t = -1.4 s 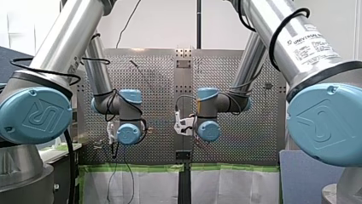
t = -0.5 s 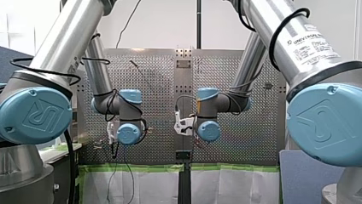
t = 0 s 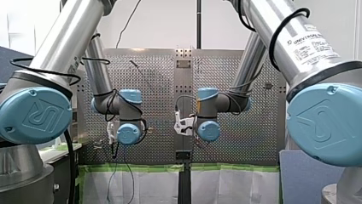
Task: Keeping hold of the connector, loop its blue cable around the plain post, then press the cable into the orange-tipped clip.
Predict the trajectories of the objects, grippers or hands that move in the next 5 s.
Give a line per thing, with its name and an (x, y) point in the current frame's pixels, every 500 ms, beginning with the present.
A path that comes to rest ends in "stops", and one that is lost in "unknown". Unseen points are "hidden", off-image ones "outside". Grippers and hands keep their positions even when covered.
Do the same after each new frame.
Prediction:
blue cable with connector: (128, 163) (128, 163) (128, 163) (128, 163) (128, 163) (127, 164) (123, 170) (121, 172) (125, 165) (130, 155) (134, 141)
robot's left gripper: (142, 124) (142, 124) (142, 124) (142, 124) (142, 124) (142, 124) (143, 135) (142, 138) (144, 130) (143, 110) (142, 88)
robot's right gripper: (194, 120) (194, 120) (194, 120) (194, 120) (194, 120) (194, 120) (187, 133) (187, 144) (184, 129) (182, 100) (183, 71)

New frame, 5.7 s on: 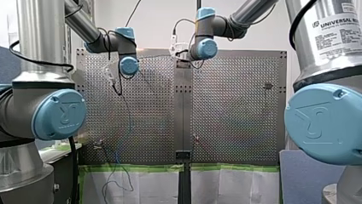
blue cable with connector: (130, 121) (116, 105) (115, 98) (114, 103) (116, 107) (119, 110) (120, 113) (122, 117) (124, 118) (126, 118) (129, 118)
robot's left gripper: (128, 64) (118, 42) (119, 41) (119, 56) (117, 60) (121, 64) (122, 68) (125, 78) (123, 80) (126, 82) (126, 85)
robot's right gripper: (183, 56) (182, 50) (180, 49) (180, 52) (180, 56) (179, 61) (179, 73) (174, 84) (172, 96) (173, 107) (175, 131)

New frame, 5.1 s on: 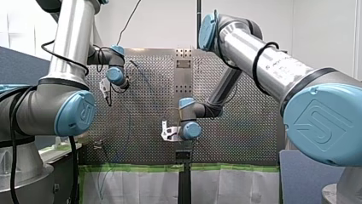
blue cable with connector: (130, 118) (130, 114) (134, 108) (137, 106) stops
robot's right gripper: (176, 135) (185, 153) (201, 176) (212, 183) (215, 181) (219, 168) (223, 166) (222, 142) (219, 130) (220, 143) (219, 144)

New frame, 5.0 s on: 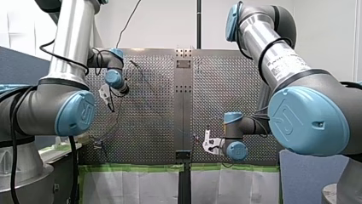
robot's left gripper: (126, 90) (124, 93) (120, 89) (122, 85) (123, 82) (118, 65) (114, 41) (123, 41) (131, 38) (129, 51) (127, 56)

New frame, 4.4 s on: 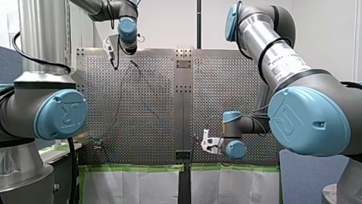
robot's left gripper: (131, 49) (126, 55) (129, 59) (123, 61) (118, 61) (119, 60) (132, 65) (145, 66) (148, 75) (145, 75) (144, 75)

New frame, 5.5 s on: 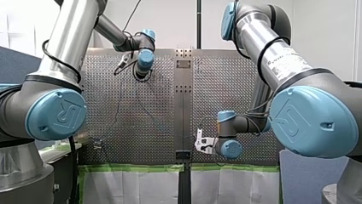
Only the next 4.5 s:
robot's left gripper: (142, 76) (141, 88) (139, 90) (140, 102) (142, 111) (147, 115) (155, 123) (169, 135) (178, 145) (184, 145)

